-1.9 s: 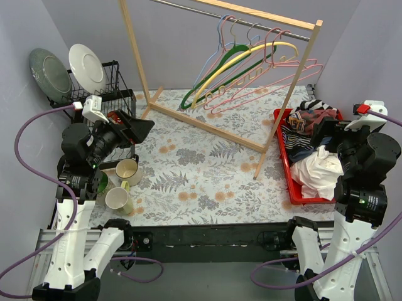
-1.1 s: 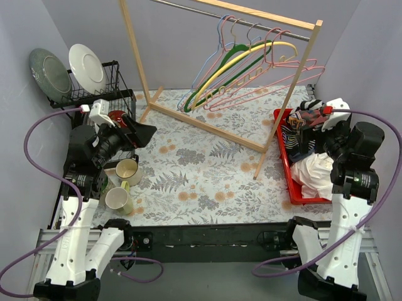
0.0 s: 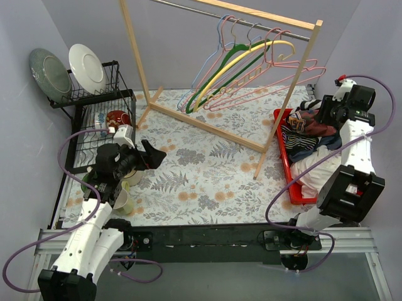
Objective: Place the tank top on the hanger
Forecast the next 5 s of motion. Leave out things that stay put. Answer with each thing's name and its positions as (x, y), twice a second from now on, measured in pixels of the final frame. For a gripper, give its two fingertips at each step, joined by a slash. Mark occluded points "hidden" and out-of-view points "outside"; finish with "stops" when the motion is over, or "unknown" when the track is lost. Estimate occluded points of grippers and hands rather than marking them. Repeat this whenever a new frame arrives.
red printed tank top: (313, 124) (321, 120) (346, 116) (328, 146) (281, 172) (243, 191) (223, 197) (217, 198) (217, 198) (215, 200) (210, 202)
robot's left gripper: (147, 153)/(165, 153) (147, 153)/(165, 153) (147, 154)/(165, 153) (147, 153)/(164, 152) (149, 149)/(166, 147) (151, 149)/(166, 147) (156, 152)/(169, 150) (182, 177)/(194, 177) (207, 194)/(224, 198) (209, 201)/(219, 203) (195, 211)/(196, 211)
robot's right gripper: (316, 118)/(325, 119) (329, 115)/(329, 115) (396, 65)/(396, 65) (353, 70)/(353, 70) (293, 122)/(293, 122) (248, 130)/(248, 130) (218, 188)/(217, 176) (251, 192)/(254, 177) (262, 186)/(268, 174) (269, 198)/(273, 189) (265, 193)/(265, 193)

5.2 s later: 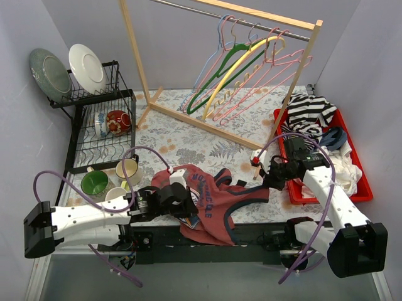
red printed tank top: (207, 203) (209, 204) (209, 204) (209, 204) (215, 197) (215, 184) (215, 172) (217, 190) stops
robot's left gripper: (196, 210)/(198, 210) (207, 192)/(222, 196) (223, 177)/(236, 181) (224, 176)/(225, 177) (227, 159)/(228, 159) (210, 125)/(211, 125) (180, 106)/(181, 106) (182, 184)/(182, 183) (180, 185)/(199, 184) (170, 111)/(197, 116) (172, 54)/(192, 54)
robot's right gripper: (263, 185)/(263, 185) (270, 201)/(270, 201) (270, 199)/(270, 199) (269, 200)/(269, 200) (276, 175)/(276, 175) (301, 110)/(301, 110) (292, 110)/(292, 110) (260, 169)/(260, 169) (256, 175)/(262, 161) (247, 186)/(249, 172) (250, 185)/(251, 171)

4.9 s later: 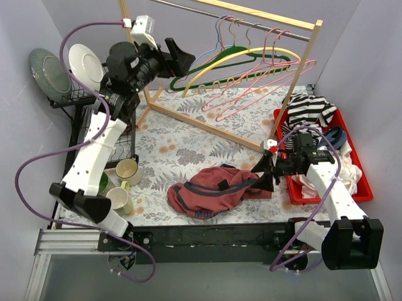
blue wire hanger: (215, 65) (215, 65) (215, 65) (216, 62) (219, 53) (208, 47) (188, 67) (175, 116) (185, 161) (210, 197) (228, 194)
robot's left gripper: (173, 55)/(194, 56) (188, 55)/(198, 58) (192, 56)/(198, 59) (198, 62)/(202, 64) (203, 65)/(204, 66) (195, 57)/(196, 57) (172, 80)/(173, 80) (160, 133)/(161, 133) (168, 168)/(169, 169) (193, 197)/(194, 198) (211, 193)/(211, 194)
robot's right gripper: (250, 185)/(251, 171) (251, 186)/(252, 172) (252, 186)/(253, 172) (253, 185)/(254, 171) (254, 185)/(255, 171) (255, 185)/(256, 171) (256, 184)/(257, 171) (258, 182)/(259, 167) (261, 179)/(263, 163) (251, 186)/(250, 168) (244, 190)/(244, 186)

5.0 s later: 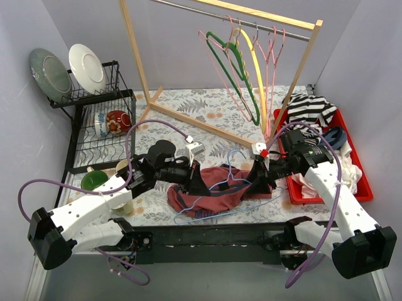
blue wire hanger: (228, 194) (239, 185) (253, 171) (252, 172) (250, 173) (245, 179) (231, 173) (229, 178) (229, 184) (225, 184) (210, 185)
robot's left gripper: (211, 193)/(211, 194) (197, 176)/(212, 182) (182, 183)/(198, 179) (182, 185)/(194, 183) (186, 185)/(187, 185) (190, 178)/(191, 178) (196, 167)/(200, 166) (180, 157)/(199, 169) (204, 175)/(212, 191) (212, 184)/(212, 185) (196, 190)/(197, 191)
robot's right gripper: (244, 192)/(243, 184) (259, 169)/(259, 169) (268, 166)/(268, 166) (266, 167)/(266, 167) (265, 167)/(265, 167) (259, 173)/(259, 173) (244, 165)/(244, 165) (242, 171)/(242, 171) (243, 177)/(243, 177) (242, 178)/(242, 177) (255, 172)/(259, 161)

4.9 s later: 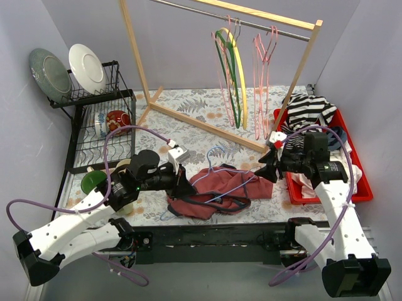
blue wire hanger: (210, 185) (209, 183) (208, 181) (206, 180) (207, 177) (211, 181) (216, 182) (220, 182) (222, 181) (232, 191) (240, 188)
robot's left gripper: (196, 190)/(197, 191) (197, 189)/(198, 189) (197, 187)/(198, 188) (194, 187)/(195, 188) (194, 192)/(195, 193) (199, 193)/(199, 194) (202, 192)/(203, 193) (209, 191)/(209, 192) (207, 192)/(207, 193) (218, 194)/(218, 195) (213, 183)/(219, 197)
robot's right gripper: (254, 173)/(258, 161) (251, 199)/(251, 185) (241, 204)/(241, 193) (249, 190)/(249, 190) (267, 167)/(267, 167) (269, 160)/(269, 160) (270, 152)/(270, 152) (255, 166)/(256, 165) (260, 174)/(264, 156) (247, 194)/(244, 177) (247, 182)/(247, 182)

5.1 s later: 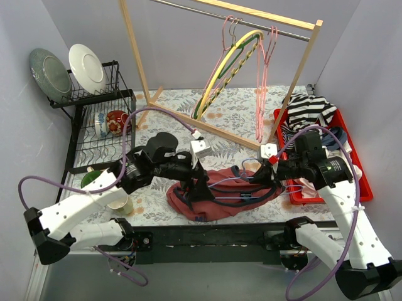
red printed tank top: (220, 194) (221, 193) (221, 193) (221, 193) (219, 192) (218, 191) (219, 188) (213, 176) (198, 146) (178, 107) (173, 98)
blue wire hanger: (241, 187) (244, 183) (245, 183) (243, 183) (237, 180) (228, 177) (208, 170) (190, 141) (168, 85) (152, 42) (146, 35)
robot's left gripper: (209, 180)/(215, 198) (197, 186)/(203, 205) (196, 178)/(201, 200) (198, 171)/(202, 196) (207, 190)/(207, 191) (195, 195)/(196, 197) (186, 191)/(187, 192) (175, 171)/(177, 171) (159, 110)/(161, 110) (147, 73)/(149, 73) (145, 67)/(146, 66)
robot's right gripper: (249, 180)/(249, 180) (251, 176)/(251, 176) (251, 175)/(251, 175) (251, 178)/(251, 178) (251, 179)/(251, 179) (256, 170)/(261, 149) (263, 163)/(273, 144) (262, 165)/(271, 148) (260, 168)/(270, 151) stops

